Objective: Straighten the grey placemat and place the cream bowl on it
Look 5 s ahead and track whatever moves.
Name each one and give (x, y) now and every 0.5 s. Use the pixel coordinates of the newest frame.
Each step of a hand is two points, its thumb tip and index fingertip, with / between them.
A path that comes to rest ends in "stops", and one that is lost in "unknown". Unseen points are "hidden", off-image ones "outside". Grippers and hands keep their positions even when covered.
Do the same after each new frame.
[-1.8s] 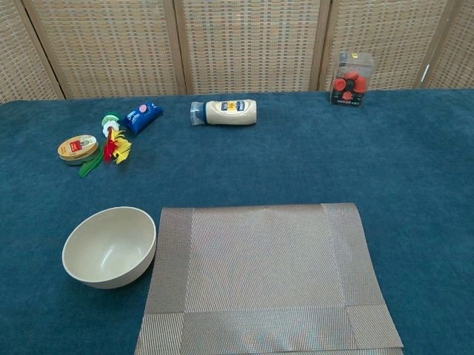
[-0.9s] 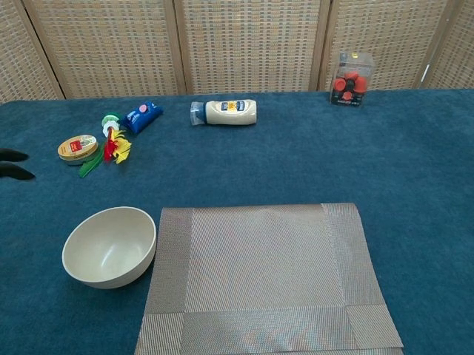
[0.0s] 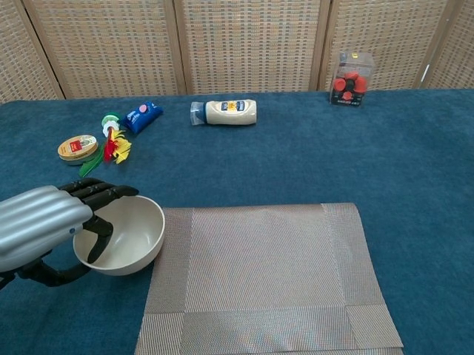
cream bowl: (119, 235) (44, 170) (12, 174) (0, 180) stops
left robot hand: (88, 268)/(90, 260) (22, 203)/(22, 192) outside outside (47, 246)/(82, 205) (87, 291)/(118, 259) (116, 341)/(146, 320) (129, 353)/(153, 330) (140, 348)/(162, 324) (150, 338)/(169, 324) (162, 324)/(173, 325)

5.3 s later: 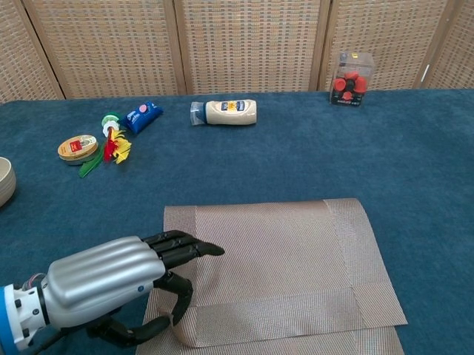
grey woven placemat: (270, 278) (265, 280) (262, 220) (231, 217) (234, 228) (234, 228) (234, 228) (234, 228) (231, 227) (230, 231) (238, 242)
left robot hand: (168, 320)/(175, 323) (203, 195)/(210, 190) (162, 97)/(167, 87) (94, 106)/(80, 77) (60, 112)/(21, 53) outside outside outside outside outside outside
right robot hand: outside outside outside outside outside (459, 252)/(405, 185) (423, 291)/(344, 220) (390, 293)/(313, 224) (361, 286)/(288, 222) (337, 262)/(292, 227) (327, 239)/(317, 244)

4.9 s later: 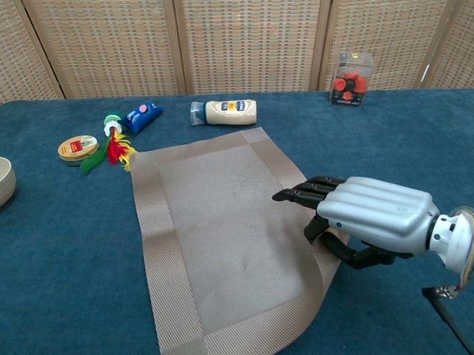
grey woven placemat: (232, 237) (283, 248) (351, 236) (343, 210) (329, 218) (329, 218) (329, 218) (329, 218) (329, 218) (329, 218) (339, 216)
left robot hand: outside outside outside outside outside outside (84, 195)/(141, 112) (131, 208)/(183, 149) (171, 219)/(220, 174) (192, 225)/(240, 184) (209, 218)/(247, 189)
right robot hand: (322, 236)/(310, 239) (371, 222)/(364, 228) (428, 166)/(419, 165) (385, 125)/(364, 120) (386, 126)/(308, 98) outside outside outside outside outside outside

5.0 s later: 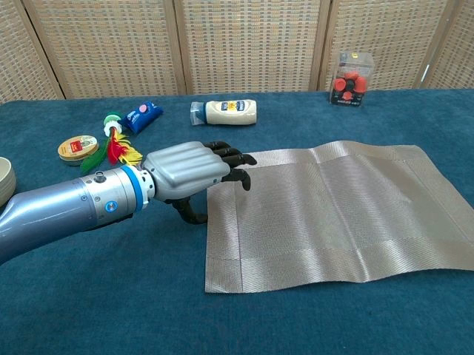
grey woven placemat: (339, 216) (342, 214) (345, 215) (329, 221) (277, 247) (244, 250) (240, 250) (236, 251) stops
left robot hand: (209, 218)/(247, 189) (216, 209)/(243, 193) (222, 208)/(226, 208) (203, 213)/(207, 214) (140, 243)/(145, 246) (102, 231)/(108, 234) (97, 232)/(115, 223) (65, 251)/(144, 190) (11, 193)/(50, 141) outside outside

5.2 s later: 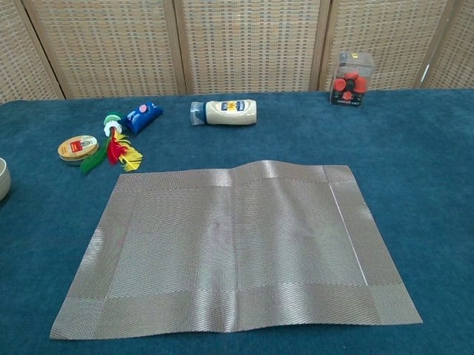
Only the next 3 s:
cream bowl: (0, 182) (9, 141) (170, 163) (237, 209) (229, 215) (224, 218) (224, 218)
left robot hand: outside (0, 160)/(0, 152) (134, 183)/(138, 177) (199, 226)/(204, 221) (188, 234)/(212, 206) (117, 184)/(161, 97) outside

